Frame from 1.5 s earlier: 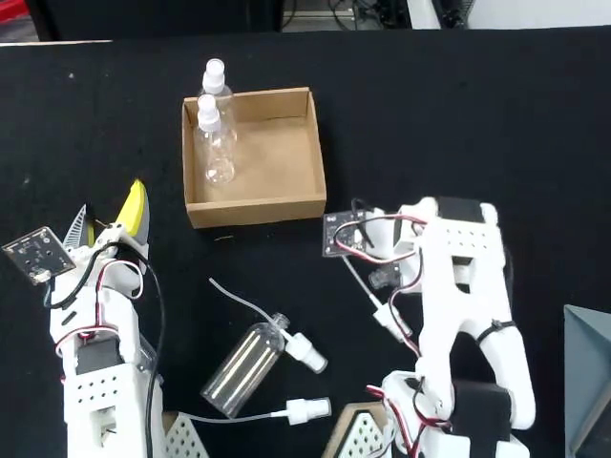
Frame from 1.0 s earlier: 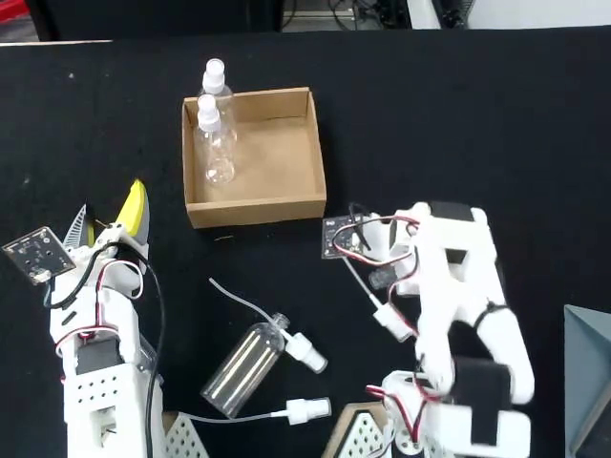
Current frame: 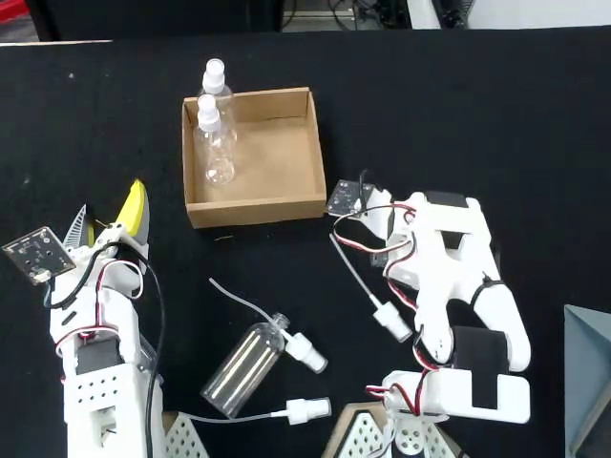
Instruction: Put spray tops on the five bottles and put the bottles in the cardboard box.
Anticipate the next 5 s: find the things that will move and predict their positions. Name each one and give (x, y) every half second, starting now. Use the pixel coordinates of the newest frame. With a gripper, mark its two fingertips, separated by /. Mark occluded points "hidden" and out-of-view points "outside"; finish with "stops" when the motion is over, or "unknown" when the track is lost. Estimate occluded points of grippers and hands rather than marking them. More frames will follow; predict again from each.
clear plastic bottle: (426, 269) (427, 273) (429, 276) (419, 275) (406, 264) (399, 252) (400, 255) (402, 260) (407, 257) (418, 252) (421, 249)
left gripper: (87, 203)/(138, 178) (87, 203)/(138, 178) (87, 203)/(138, 178) (87, 203)/(138, 178) (87, 203)/(138, 178) (87, 203)/(138, 178) (88, 205)/(139, 180) (91, 211)/(143, 186) (114, 200)/(168, 189) (198, 230)/(241, 242) (259, 274)/(291, 305)
right gripper: (418, 288)/(428, 250) (417, 289)/(432, 254) (415, 290)/(437, 257) (403, 284)/(433, 258) (389, 271)/(423, 255) (383, 260)/(419, 248) (383, 261)/(419, 251) (384, 264)/(421, 255) (389, 257)/(426, 256) (399, 247)/(437, 254) (403, 244)/(440, 252)

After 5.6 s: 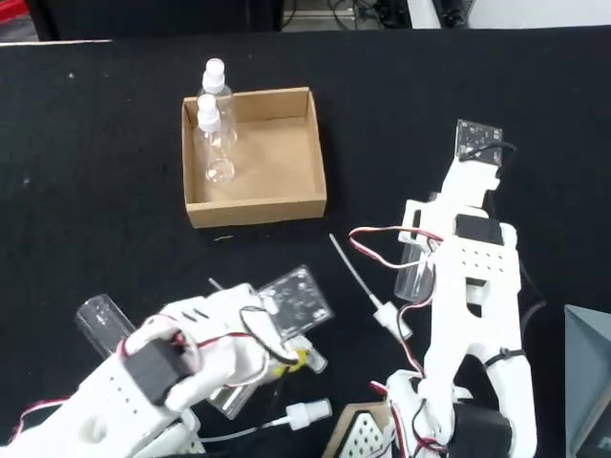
white spray top with curved tube: (279, 330) (279, 330) (279, 330) (278, 329) (272, 322) (263, 305) (263, 305) (263, 305) (264, 305) (264, 303) hidden
left gripper: (284, 321)/(305, 357) (289, 340)/(300, 384) (299, 339)/(309, 381) (299, 340)/(307, 379) (297, 327)/(307, 353) (292, 302)/(308, 319) (293, 303)/(310, 323) (295, 305)/(312, 327) (297, 303)/(314, 324) (300, 300)/(314, 316) (304, 284)/(318, 298)

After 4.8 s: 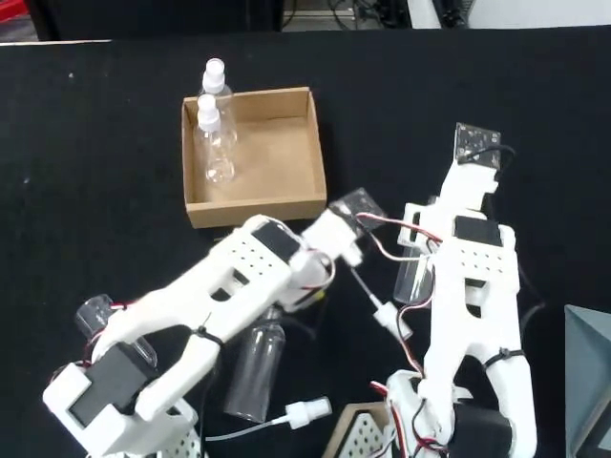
clear plastic bottle: (419, 251) (423, 253) (425, 254) (425, 254) (425, 254) (424, 253) (418, 249) (411, 245) (410, 243) (406, 240) (394, 243)
white spray top with curved tube: hidden hidden (274, 293) (275, 297) (275, 297) hidden hidden (261, 272) (262, 264) (261, 250) (234, 230)
left gripper: (305, 285)/(320, 300) (301, 282)/(314, 295) (297, 281)/(310, 295) (296, 284)/(308, 297) (296, 280)/(307, 293) (292, 271)/(305, 282) (284, 259)/(299, 268) (276, 247)/(294, 253) (271, 238)/(291, 243) (264, 230)/(287, 232) (227, 210)/(252, 209)
right gripper: (401, 245)/(438, 254) (405, 246)/(442, 256) (407, 247)/(444, 257) (407, 247)/(444, 257) (407, 247)/(444, 256) (406, 243)/(444, 253) (398, 233)/(439, 241) (391, 223)/(434, 230) (388, 217)/(434, 224) (382, 216)/(430, 219) (369, 220)/(416, 219)

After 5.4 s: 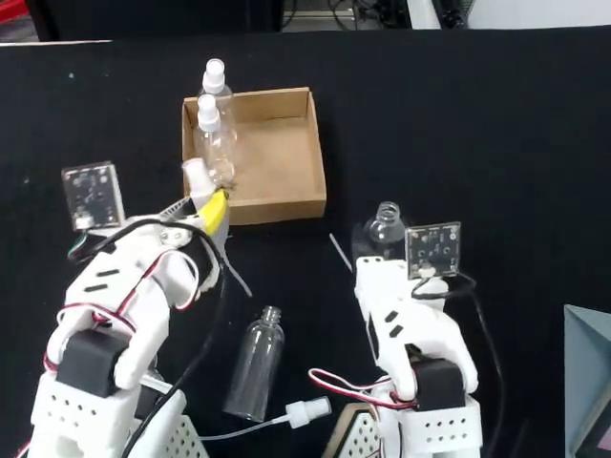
clear plastic bottle: (384, 245) (368, 249) (348, 256) (329, 264) (321, 266) (317, 268) (318, 267) (318, 267) (319, 267) (321, 266) (325, 263)
white spray top with curved tube: (213, 215) (202, 207) (196, 203) (191, 197) (179, 181) (182, 171) (196, 174) (201, 180) (212, 186) (222, 191) (227, 196)
left gripper: (198, 195)/(223, 190) (187, 192)/(210, 185) (182, 190)/(202, 181) (172, 185)/(189, 175) (154, 172)/(169, 160) (158, 162)/(171, 150) (175, 165)/(188, 154) (182, 169)/(195, 158) (194, 174)/(207, 164) (204, 179)/(218, 169) (207, 183)/(221, 173)
right gripper: (358, 224)/(405, 219) (340, 233)/(387, 223) (319, 244)/(366, 229) (301, 254)/(344, 234) (291, 259)/(333, 233) (287, 263)/(326, 233) (290, 262)/(324, 229) (292, 261)/(323, 227) (292, 261)/(324, 227) (295, 260)/(327, 226) (299, 258)/(332, 225)

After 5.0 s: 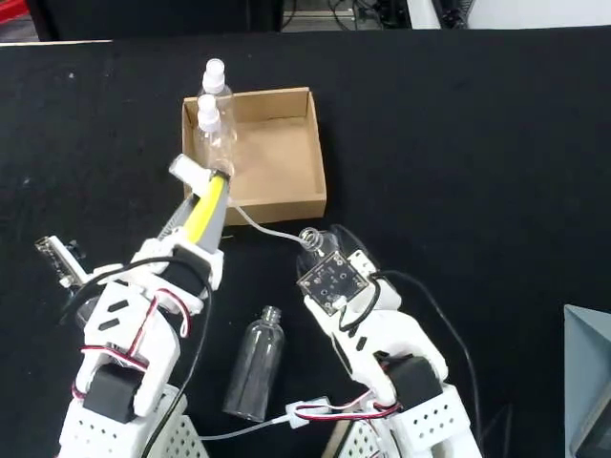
white spray top with curved tube: (227, 196) (258, 213) (281, 230) (298, 244) (311, 255) (311, 255) (314, 256) stops
left gripper: (207, 183)/(221, 173) (240, 198)/(256, 189) (265, 214)/(283, 208) (271, 225)/(300, 219) (271, 231)/(312, 227) (260, 224)/(301, 219) (214, 206)/(252, 192) (163, 209)/(198, 189) (112, 212)/(144, 185) (98, 224)/(129, 197) (103, 235)/(136, 210)

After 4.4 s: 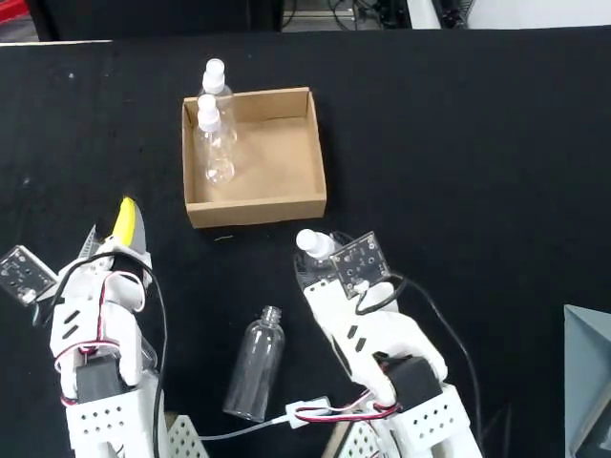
clear plastic bottle: (324, 265) (324, 265) (322, 258) (324, 239) (327, 219) (314, 206) (287, 178) (253, 170) (234, 162) (226, 160) (217, 153)
white spray top with curved tube: (317, 254) (317, 254) (317, 248) (320, 232) (327, 219) (320, 210) (288, 172) (251, 161) (230, 147) (220, 143) (209, 134)
left gripper: (97, 222)/(128, 195) (102, 233)/(135, 207) (107, 248)/(143, 224) (113, 260)/(153, 239) (117, 262)/(158, 242) stops
right gripper: (295, 255)/(336, 232) (295, 255)/(336, 232) (294, 247)/(335, 224) (294, 229)/(335, 205) (294, 212)/(338, 185) (280, 198)/(325, 167) (251, 168)/(295, 140) (219, 160)/(259, 132) (201, 149)/(241, 124) (195, 149)/(235, 125) (187, 145)/(228, 121)

